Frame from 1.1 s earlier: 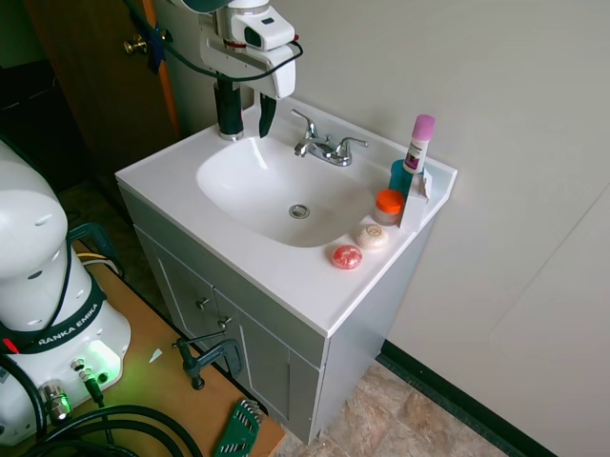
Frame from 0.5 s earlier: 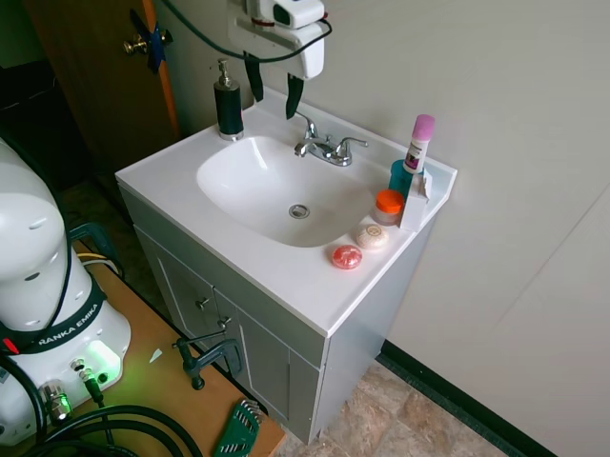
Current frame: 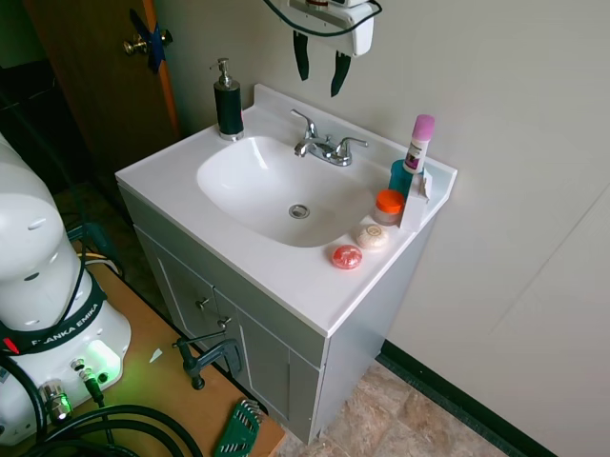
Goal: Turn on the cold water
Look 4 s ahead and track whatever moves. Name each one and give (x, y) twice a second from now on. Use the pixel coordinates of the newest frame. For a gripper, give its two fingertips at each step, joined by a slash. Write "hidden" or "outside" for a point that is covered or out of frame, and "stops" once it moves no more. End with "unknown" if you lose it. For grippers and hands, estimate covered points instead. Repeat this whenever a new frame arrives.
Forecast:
chrome cold water faucet handle: (349, 147) (349, 147) (349, 147) (349, 147) (349, 147) (346, 148) (343, 149) (339, 150) (336, 149)
gripper: (337, 92)/(308, 76) (359, 111)/(336, 97) (369, 127)/(356, 119) (366, 136)/(365, 134) (366, 144)/(366, 144) (362, 149)/(362, 149) (347, 159)/(347, 159) (327, 167)/(327, 167) (317, 165)/(316, 164)

